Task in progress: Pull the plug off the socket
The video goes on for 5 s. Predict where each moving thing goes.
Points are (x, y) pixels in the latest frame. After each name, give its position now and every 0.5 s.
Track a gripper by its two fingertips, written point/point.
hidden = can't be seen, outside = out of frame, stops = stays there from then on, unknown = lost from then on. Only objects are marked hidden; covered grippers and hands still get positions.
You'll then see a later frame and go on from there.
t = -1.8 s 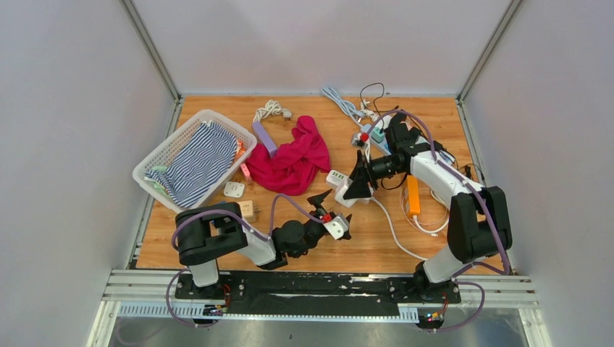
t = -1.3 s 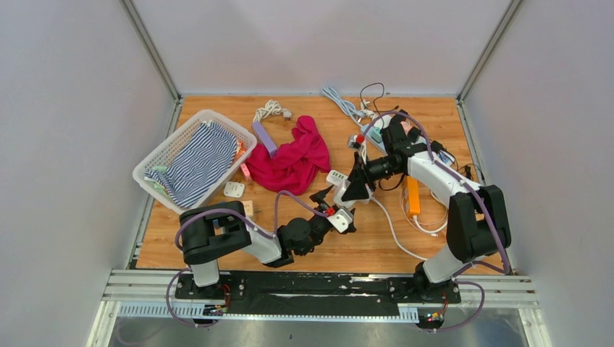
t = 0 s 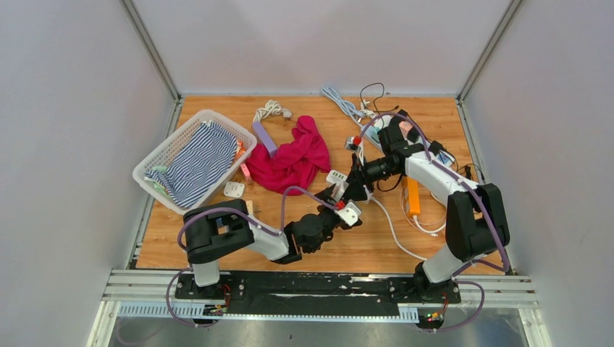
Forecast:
white cube plug: (342, 194) (342, 194) (343, 194) (343, 194) (341, 195) (333, 197) (325, 198) (313, 196) (296, 192) (282, 189) (272, 187)
robot's left gripper: (337, 184)/(357, 203) (338, 185)/(355, 201) (340, 188)/(352, 200) (340, 189)/(352, 201) (336, 191)/(348, 204) (329, 193)/(342, 206) (320, 196)/(334, 207) (308, 193)/(322, 202) (291, 192)/(306, 195) (275, 190)/(291, 189) (267, 189)/(282, 187)

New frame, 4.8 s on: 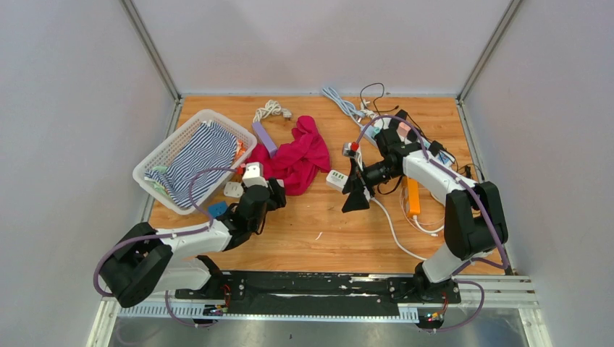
white cube plug: (274, 187) (267, 186) (263, 186) hidden hidden hidden (255, 197) (255, 197) hidden hidden hidden
robot's left gripper: (268, 190)/(283, 187) (260, 190)/(274, 186) (255, 189)/(269, 183) (250, 195)/(264, 188) (247, 197)/(262, 189) (241, 193)/(265, 180) (236, 199)/(260, 186) (241, 195)/(266, 184) (256, 192)/(282, 187) (292, 160)/(314, 166) (309, 119)/(331, 134)
robot's right gripper: (342, 210)/(342, 193) (342, 210)/(342, 193) (342, 210)/(342, 193) (342, 210)/(342, 193) (342, 210)/(342, 193) (342, 210)/(342, 193) (342, 210)/(342, 193) (342, 211)/(342, 194) (343, 211)/(343, 194) (347, 207)/(348, 187) (352, 190)/(359, 168)

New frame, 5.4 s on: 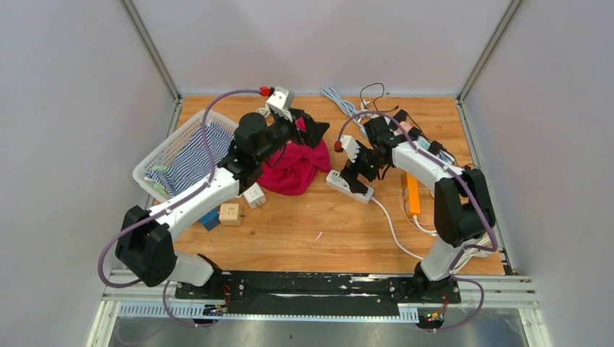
white power strip: (349, 186) (349, 188) (351, 189) (368, 191) (392, 193) (424, 198) (430, 196) stops
orange power strip: (413, 193) (413, 193) (414, 193) (414, 193) (425, 197) (449, 204) stops
robot's left gripper: (304, 111)/(328, 123) (296, 117)/(321, 130) (294, 116)/(320, 130) (294, 116)/(320, 130) (294, 120)/(319, 134) (292, 119)/(318, 133) (294, 120)/(319, 135) (302, 125)/(324, 140) (312, 128)/(337, 146) (305, 129)/(331, 147) (302, 127)/(329, 145)
robot's right gripper: (351, 191)/(360, 170) (348, 199)/(354, 180) (349, 197)/(353, 186) (354, 200)/(357, 188) (392, 200)/(398, 191) (423, 208)/(433, 201) (428, 205)/(446, 196) (429, 172)/(454, 157) (427, 152)/(454, 141) (428, 150)/(456, 145) (432, 149)/(460, 146)

